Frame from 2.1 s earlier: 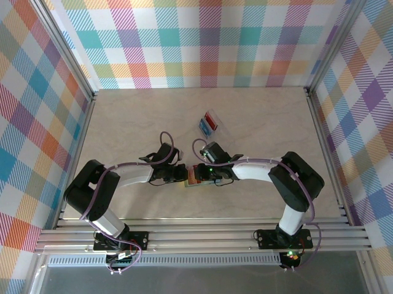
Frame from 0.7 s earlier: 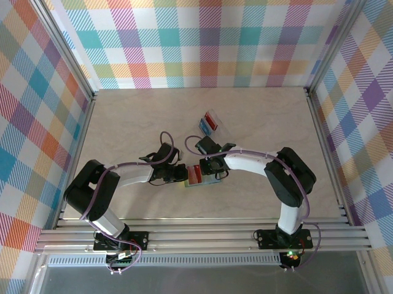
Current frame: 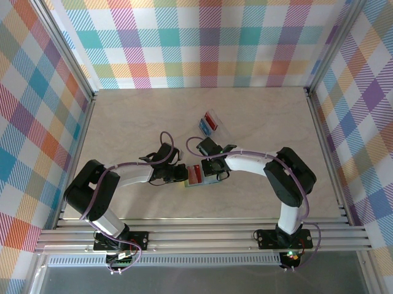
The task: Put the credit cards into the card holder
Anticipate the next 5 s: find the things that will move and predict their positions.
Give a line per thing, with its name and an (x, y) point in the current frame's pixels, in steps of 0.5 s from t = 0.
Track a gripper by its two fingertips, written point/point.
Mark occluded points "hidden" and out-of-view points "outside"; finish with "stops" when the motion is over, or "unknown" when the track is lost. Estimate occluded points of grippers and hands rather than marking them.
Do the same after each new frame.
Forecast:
robot's left gripper: (186, 177)/(187, 177) (186, 177)/(187, 177) (186, 177)/(187, 177) (183, 176)/(185, 176) (184, 177)/(185, 176) (184, 177)/(185, 176) (184, 177)/(185, 177) (184, 178)/(185, 178) (184, 178)/(185, 178) (174, 172)/(177, 170) (165, 173)/(168, 171)
robot's right gripper: (210, 169)/(211, 169) (209, 168)/(209, 168) (196, 167)/(197, 166) (190, 170)/(196, 169) (207, 169)/(215, 167) (209, 172)/(213, 171) (207, 171)/(207, 171) (195, 172)/(195, 171) (189, 171)/(191, 170) (185, 170)/(189, 169) (180, 170)/(184, 169)

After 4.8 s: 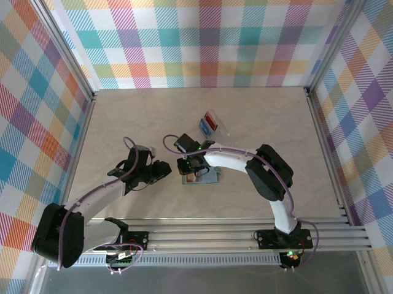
robot's left gripper: (166, 172)/(170, 169) (163, 173)/(167, 170) (167, 175)/(171, 172) (169, 176)/(173, 173) (169, 176)/(173, 174) (169, 169)/(174, 166) (164, 168)/(178, 162) stops
robot's right gripper: (182, 170)/(186, 169) (182, 162)/(192, 159) (196, 174)/(206, 171) (187, 170)/(192, 168) (185, 168)/(195, 165) (205, 111)/(217, 110) (204, 119)/(215, 117) (204, 119)/(214, 117) (203, 121)/(213, 119) (202, 123)/(211, 121) (202, 124)/(210, 122)

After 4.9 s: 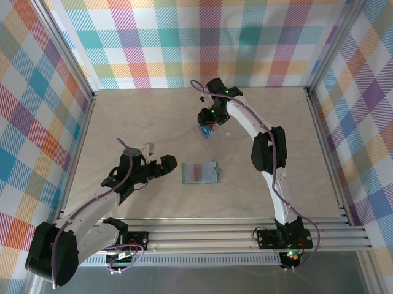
red card with gold print: (209, 123) (208, 123) (208, 124) (208, 123) (208, 122) (209, 122) (213, 122) (218, 122) stops
robot's right gripper: (201, 124)/(210, 122) (202, 124)/(209, 122) (204, 123)/(209, 122) (204, 122)/(210, 121) (206, 121)/(210, 120) (210, 119)/(211, 119) (218, 119)/(218, 119) (223, 119)/(224, 119) (222, 120)/(222, 120) (224, 117)/(224, 117) (228, 113)/(229, 113)

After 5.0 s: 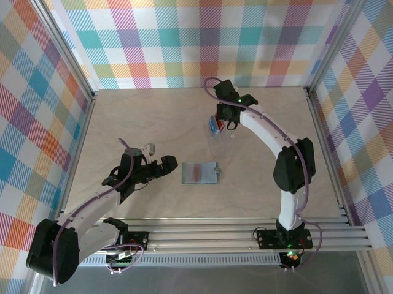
red card with gold print: (218, 121) hidden (205, 168) (205, 170) (204, 171) (203, 171) (204, 173) (204, 174) (204, 174) (204, 170) (202, 168)
robot's left gripper: (164, 168)/(177, 162) (174, 172)/(182, 169) (188, 173)/(189, 173) (187, 177)/(187, 177) stops
robot's right gripper: (228, 113)/(229, 113) (220, 134)/(220, 134) (207, 166)/(207, 166) (208, 170)/(208, 170) (205, 169)/(205, 169) (205, 170)/(206, 170) (206, 173)/(206, 173) (206, 174)/(207, 174) (206, 173)/(206, 173) (206, 169)/(206, 169) (205, 166)/(205, 166)

